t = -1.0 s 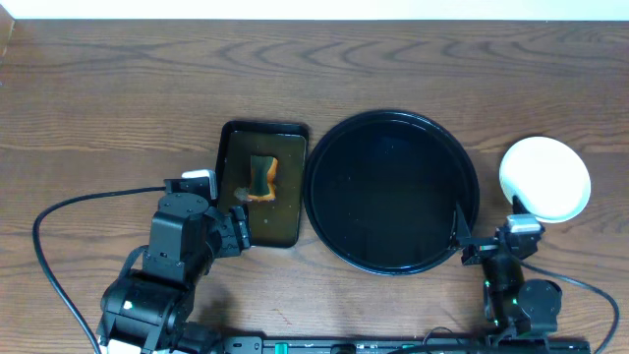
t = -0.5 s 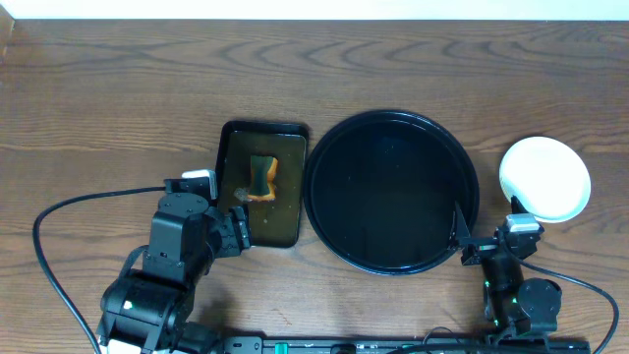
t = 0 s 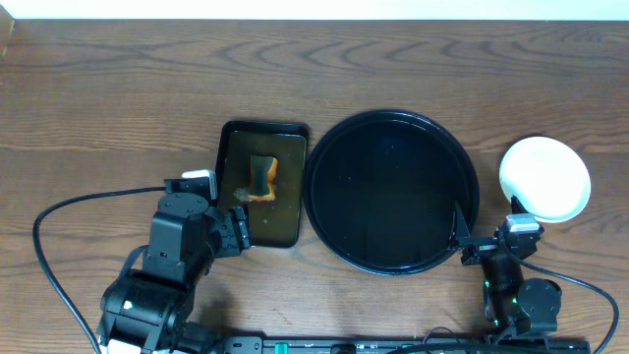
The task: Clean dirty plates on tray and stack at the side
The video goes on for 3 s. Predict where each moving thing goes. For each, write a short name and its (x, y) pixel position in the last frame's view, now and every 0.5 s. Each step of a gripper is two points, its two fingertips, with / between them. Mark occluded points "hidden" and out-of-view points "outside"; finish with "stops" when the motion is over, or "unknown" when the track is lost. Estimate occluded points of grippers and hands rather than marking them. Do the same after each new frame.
robot's left gripper: (202, 211)/(243, 208) (202, 211)/(243, 208) (201, 212)/(242, 209) (184, 205)/(222, 198) (173, 197)/(214, 193) (181, 203)/(221, 200) (181, 203)/(221, 200)

